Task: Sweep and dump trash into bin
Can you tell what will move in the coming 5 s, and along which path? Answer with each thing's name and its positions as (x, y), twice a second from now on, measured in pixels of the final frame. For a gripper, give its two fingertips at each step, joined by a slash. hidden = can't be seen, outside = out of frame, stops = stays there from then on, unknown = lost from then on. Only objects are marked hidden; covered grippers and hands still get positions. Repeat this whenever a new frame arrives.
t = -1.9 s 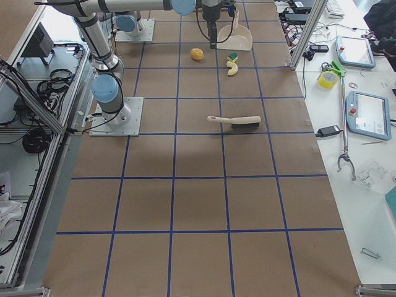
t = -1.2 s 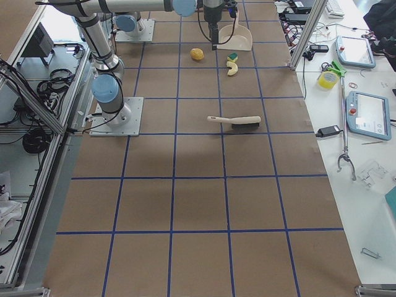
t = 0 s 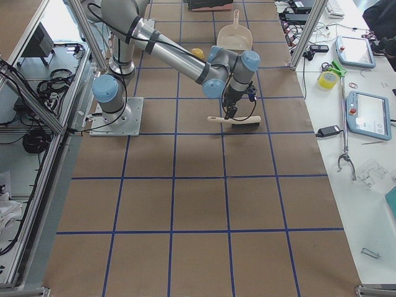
beige hand brush: (239, 122) (239, 122) (242, 120) (246, 118) (248, 114) (245, 97) (235, 79) (228, 75) (224, 70) (228, 64) (231, 54)
green and yellow sponge: hidden (232, 58) hidden hidden hidden hidden (232, 58) (232, 58) (232, 57) (234, 53) (238, 47)
pale yellow curved piece: hidden (233, 68) hidden hidden hidden hidden (233, 68) (233, 68) (234, 67) (238, 61) (244, 52)
robot's left gripper: outside (224, 0)/(236, 2) (232, 9)/(244, 11) (234, 15)/(246, 17) (233, 18)/(245, 20) (233, 21)/(244, 23) (236, 23)/(241, 24) stops
robot's right gripper: (224, 107)/(226, 119) (216, 115)/(218, 127) (215, 117)/(216, 127) (216, 120)/(216, 124) (225, 114)/(225, 118) (222, 95)/(222, 99) (214, 76)/(214, 78) (206, 66)/(205, 69) (204, 64)/(203, 67) (208, 59)/(207, 61) (212, 51)/(211, 54)

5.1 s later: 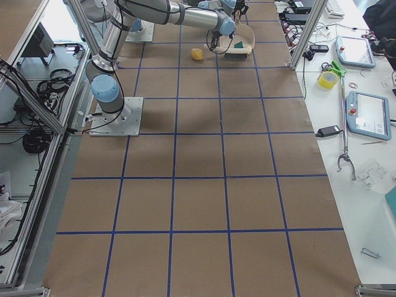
beige hand brush: (232, 51) (232, 46) (232, 41) (232, 36) (229, 37) (212, 45) (195, 52) (187, 57) (188, 55) (193, 51) (198, 48)
beige dustpan: (238, 35) (238, 35) (238, 35) (238, 35) (236, 35) (224, 35) (212, 36) (205, 38) stops
yellow-orange lump: (197, 54) (197, 54) (197, 54) (197, 54) (197, 54) (197, 54) (197, 54) (197, 54) (198, 51) (199, 47) (200, 43)
green and yellow sponge: (239, 46) hidden hidden hidden hidden hidden (212, 37) (210, 38) stops
pale yellow curved piece: (245, 50) hidden hidden hidden hidden hidden (214, 41) stops
robot's left gripper: (235, 21)/(239, 21) (235, 21)/(239, 21) (235, 21)/(239, 21) (235, 21)/(240, 21) (234, 19)/(239, 19) (224, 19)/(229, 19) (212, 21)/(216, 21) (204, 23)/(209, 23) stops
robot's right gripper: (211, 49)/(211, 52) (212, 42)/(212, 45) (214, 37)/(214, 40) (213, 34)/(213, 37) (206, 35)/(206, 38) (185, 45)/(184, 47) (172, 48)/(170, 50) (167, 46)/(166, 49) (166, 48)/(164, 50) (174, 47)/(172, 49) (181, 40)/(180, 42)

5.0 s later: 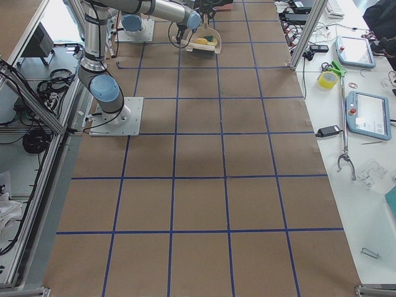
beige hand brush: (198, 48) (202, 47) (206, 46) (210, 45) (226, 70) (242, 96) (247, 112) (248, 123) (242, 125) (239, 127) (238, 127)
beige dustpan: (204, 38) (206, 38) (208, 37) (210, 37) (217, 22) (225, 7) hidden hidden hidden hidden hidden
yellow-orange lump: (200, 43) (201, 42) (202, 41) (203, 41) (209, 26) (215, 11) hidden hidden hidden hidden hidden
green and yellow sponge: (209, 39) (211, 38) (213, 37) (215, 36) (221, 22) (227, 8) hidden hidden hidden hidden hidden
pale yellow curved piece: (212, 43) (213, 41) (215, 40) (217, 39) (223, 25) (230, 11) hidden hidden hidden hidden hidden
robot's left gripper: (204, 25)/(208, 25) (204, 25)/(209, 25) (205, 24)/(209, 24) (208, 23)/(213, 23) (214, 16)/(218, 16) (220, 1)/(225, 0) outside outside outside outside outside
robot's right gripper: (181, 40)/(180, 43) (184, 36)/(184, 38) (183, 35)/(182, 37) (188, 39)/(188, 41) (201, 60)/(201, 63) (219, 92)/(220, 95) (226, 113)/(226, 117) (223, 121)/(223, 125) (216, 124)/(216, 128) stops

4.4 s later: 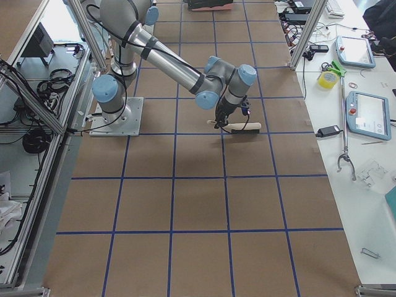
robot's right gripper: (215, 125)/(216, 129) (215, 125)/(215, 129) (215, 123)/(216, 131) (215, 121)/(217, 132) (220, 113)/(221, 125) (222, 84)/(224, 97) (221, 45)/(221, 57) (215, 35)/(215, 45) (213, 31)/(214, 42) stops

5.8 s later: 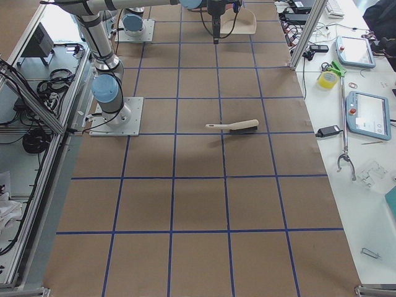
beige dustpan: (238, 20) (236, 28) (236, 31) (235, 34) (237, 34) (237, 34) (237, 34) stops
robot's left gripper: (236, 5)/(241, 5) (236, 15)/(240, 15) (234, 19)/(239, 19) (234, 21)/(239, 22) (237, 21)/(242, 21) (238, 21)/(243, 22) (237, 22)/(242, 22) stops

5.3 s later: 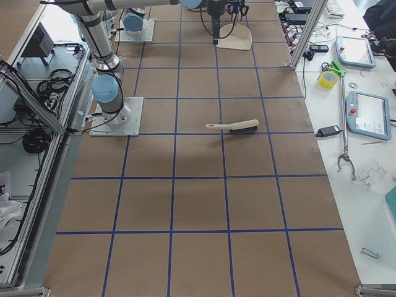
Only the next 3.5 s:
robot's left gripper: (233, 22)/(240, 23) (231, 19)/(243, 20) (232, 9)/(244, 11) outside/(241, 0) outside outside outside outside

